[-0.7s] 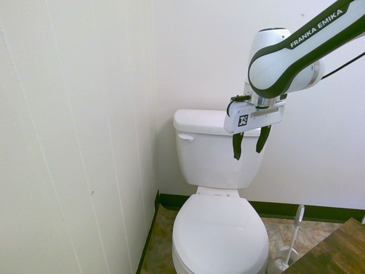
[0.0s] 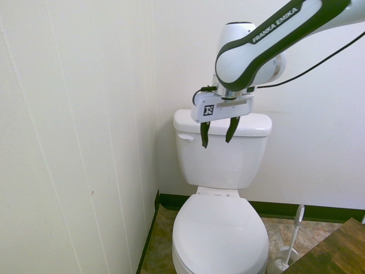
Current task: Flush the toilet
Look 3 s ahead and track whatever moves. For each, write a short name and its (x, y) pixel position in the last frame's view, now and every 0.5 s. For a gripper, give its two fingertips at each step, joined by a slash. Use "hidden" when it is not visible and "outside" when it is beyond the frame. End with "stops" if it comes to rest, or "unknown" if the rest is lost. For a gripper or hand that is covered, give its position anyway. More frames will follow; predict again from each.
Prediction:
robot gripper: (205, 147)/(227, 142) (178, 141)/(200, 137) (176, 134)/(193, 132) (177, 127)/(188, 127) (178, 129)/(186, 129) (180, 132)/(184, 132) (181, 135)/(182, 135)

